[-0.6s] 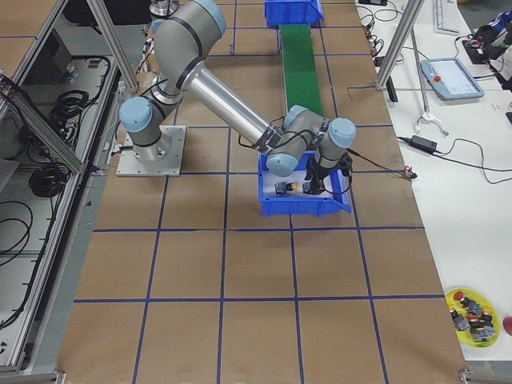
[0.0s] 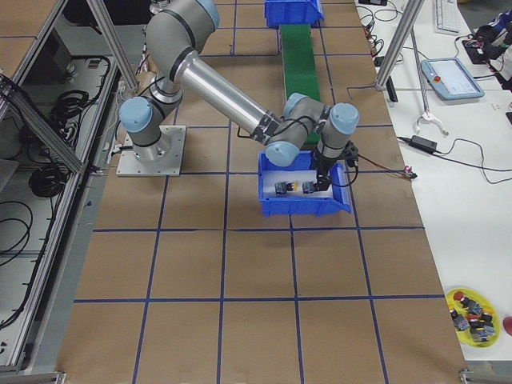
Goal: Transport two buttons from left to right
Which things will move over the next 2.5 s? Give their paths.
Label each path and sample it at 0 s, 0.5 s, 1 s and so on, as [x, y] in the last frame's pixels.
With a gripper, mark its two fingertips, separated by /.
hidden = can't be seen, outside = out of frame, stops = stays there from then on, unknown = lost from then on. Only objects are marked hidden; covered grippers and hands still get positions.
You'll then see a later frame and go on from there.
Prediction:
robot's right gripper: [312, 171]/[317, 191] [313, 126]/[318, 145] [297, 60]/[299, 76] [267, 45]/[267, 61] [261, 42]/[260, 59] [260, 44]/[260, 60]

